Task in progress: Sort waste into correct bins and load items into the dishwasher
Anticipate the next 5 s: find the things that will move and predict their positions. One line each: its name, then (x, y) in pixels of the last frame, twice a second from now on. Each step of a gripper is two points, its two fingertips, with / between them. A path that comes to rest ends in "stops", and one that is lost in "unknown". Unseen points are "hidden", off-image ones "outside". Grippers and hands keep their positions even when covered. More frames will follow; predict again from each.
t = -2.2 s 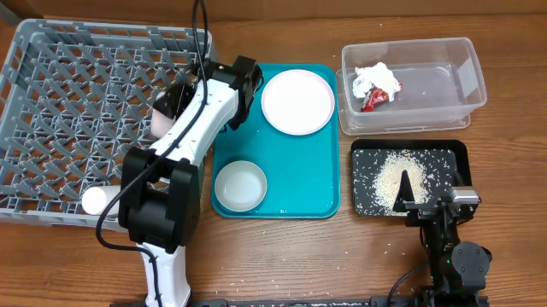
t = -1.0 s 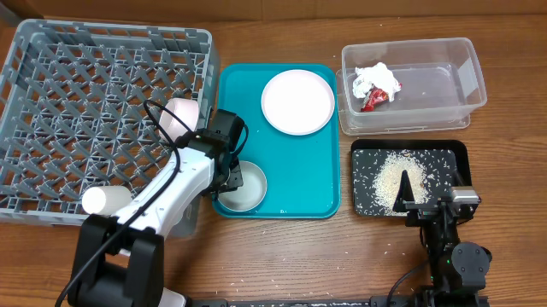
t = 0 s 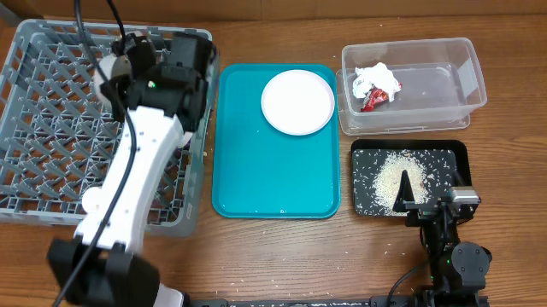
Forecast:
pale grey bowl: (113, 79) (117, 101) (141, 115) (150, 119) (155, 120) (155, 120) (155, 120) hidden (155, 120) stops
pink plate: (297, 102) (297, 102) (297, 102) (297, 102) (297, 106) (285, 112) (217, 77) (114, 58) (87, 82) (89, 87) (86, 88)
robot's left gripper: (101, 92)/(101, 92) (106, 105)/(106, 106) (126, 102)/(145, 107) (223, 78)/(253, 76) (254, 112)/(272, 108) (254, 124)/(254, 124) (162, 75)/(162, 75) (87, 65)/(88, 65) (68, 81)/(69, 81) (71, 88)/(71, 88) (61, 83)/(62, 83)

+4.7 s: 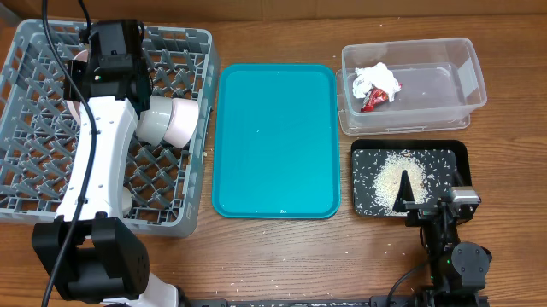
pink plate: (87, 89) (86, 88) (85, 88) (96, 94) (104, 97) stops
robot's left gripper: (65, 86)/(65, 86) (57, 85)/(58, 85) (59, 86)/(60, 86) (68, 81)/(84, 84) (117, 87)/(162, 88) (152, 138)/(211, 145) (156, 95)/(217, 111) (159, 168)/(212, 182) (167, 177)/(214, 186) (173, 179)/(218, 186) (173, 179)/(218, 186)

